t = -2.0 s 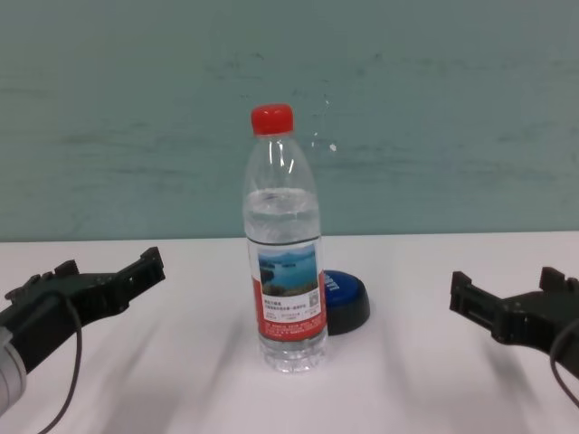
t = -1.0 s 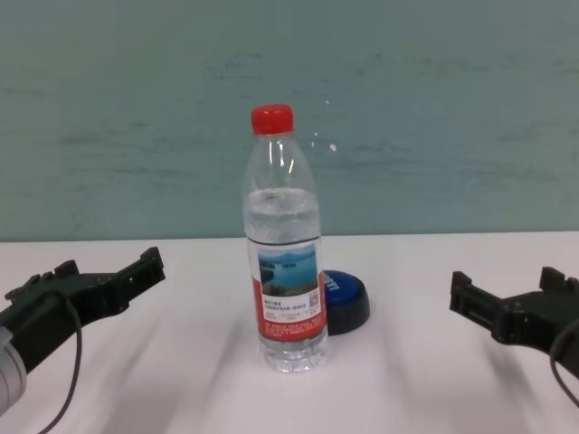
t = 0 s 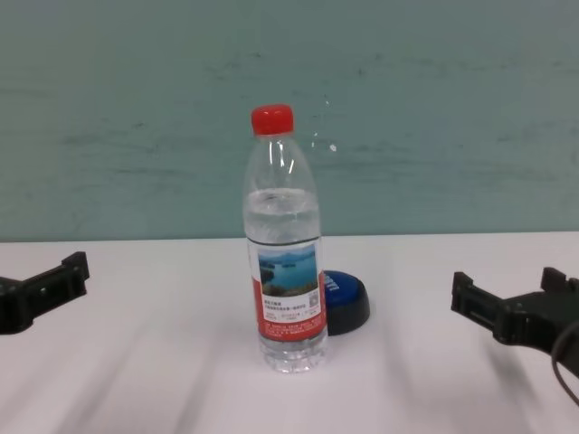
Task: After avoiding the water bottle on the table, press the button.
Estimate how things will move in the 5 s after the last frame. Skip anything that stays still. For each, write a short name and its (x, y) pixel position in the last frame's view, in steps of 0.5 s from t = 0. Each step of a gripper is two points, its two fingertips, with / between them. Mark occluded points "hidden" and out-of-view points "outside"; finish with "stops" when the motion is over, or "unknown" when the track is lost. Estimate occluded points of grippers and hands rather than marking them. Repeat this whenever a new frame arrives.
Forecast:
robot's left gripper: outside/(73, 250) (51, 231)/(135, 266) (138, 234)/(212, 275) (167, 236)/(238, 277) (168, 237)/(239, 277) (166, 236)/(237, 277) (140, 231)/(212, 277) (77, 229)/(149, 281) (27, 221)/(94, 276) (25, 195)/(86, 246) (52, 174)/(107, 220)

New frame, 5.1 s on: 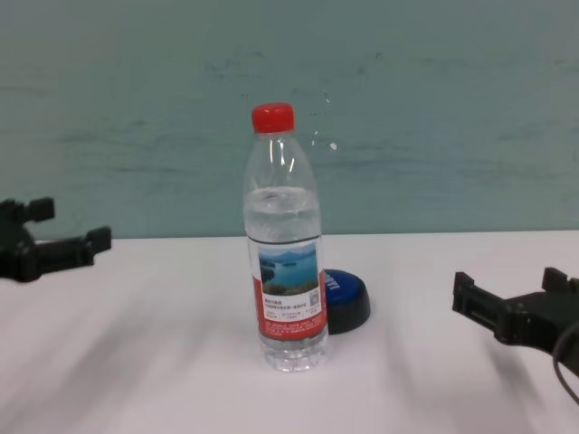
robot's left gripper: (61, 171)/(115, 216) (112, 166)/(162, 209) (148, 171)/(196, 214) (167, 174)/(214, 215) (182, 172)/(230, 212) (186, 173)/(234, 214) (169, 177)/(218, 218) (128, 188)/(180, 230) (86, 199)/(144, 242) (72, 204)/(136, 251) (97, 215)/(162, 264)

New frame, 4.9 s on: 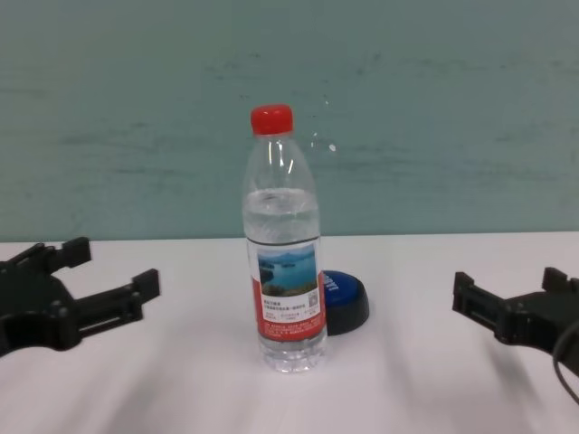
robot's left gripper: (90, 213)/(156, 261) (122, 220)/(188, 268) (143, 226)/(212, 270) (134, 252)/(209, 290) (105, 267)/(185, 298) (93, 278)/(176, 310) (103, 283)/(185, 319) (114, 274)/(195, 314) (126, 264)/(205, 307) stops
robot's right gripper: (450, 269)/(534, 266) (450, 269)/(534, 266) (450, 269)/(534, 266) (450, 269)/(534, 266) (450, 269)/(534, 266) (450, 269)/(534, 266) (450, 269)/(534, 266) (450, 269)/(534, 266) (450, 269)/(534, 266) (450, 269)/(534, 266) (447, 257)/(531, 254)

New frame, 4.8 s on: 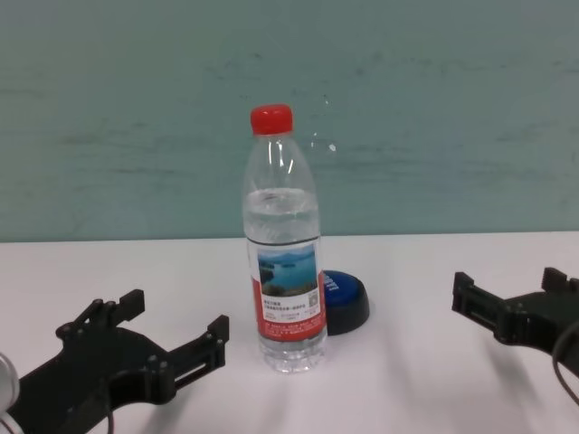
robot's right gripper: (449, 265)/(533, 263) (442, 234)/(527, 230) (427, 193)/(515, 180) (406, 196)/(492, 168) (369, 237)/(450, 195) (364, 292)/(438, 249) (384, 314)/(455, 279) (394, 329)/(464, 284) (409, 312)/(479, 267) (432, 302)/(501, 261) (453, 296)/(520, 259)

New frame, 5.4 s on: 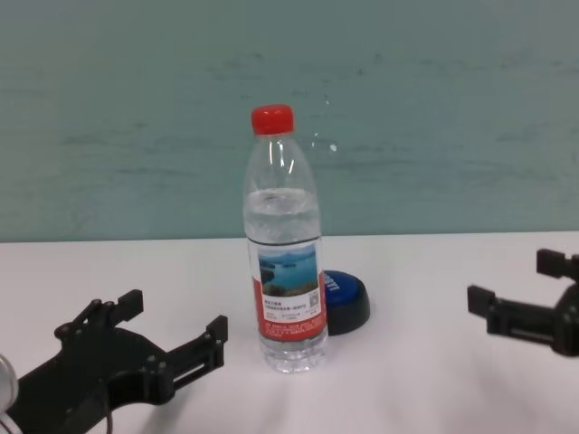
robot's right gripper: (450, 274)/(514, 242) (420, 245)/(481, 217) (393, 235)/(451, 207) (372, 222)/(427, 197) (362, 214)/(415, 191) (354, 219)/(407, 198) (348, 226)/(400, 206) (345, 234)/(396, 215) (336, 241)/(387, 222) (331, 248)/(382, 228) (330, 256)/(380, 236)

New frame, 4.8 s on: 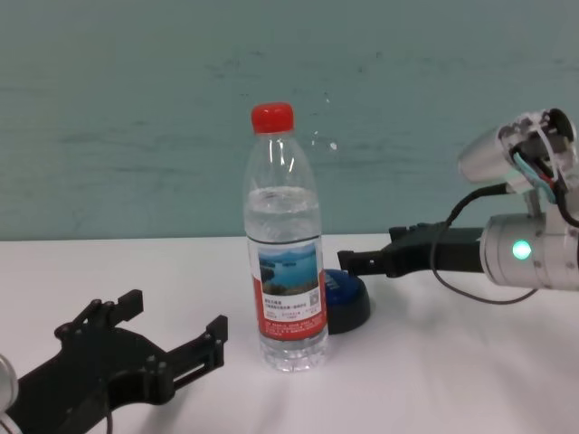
robot's right gripper: (331, 253)/(381, 233) (328, 261)/(378, 240) (325, 264)/(375, 243) (326, 269)/(375, 248) (325, 277)/(374, 256) (325, 261)/(376, 239) (332, 246)/(383, 224) (350, 223)/(402, 203) (378, 175)/(434, 159) (414, 133)/(474, 122) (470, 120)/(534, 115)

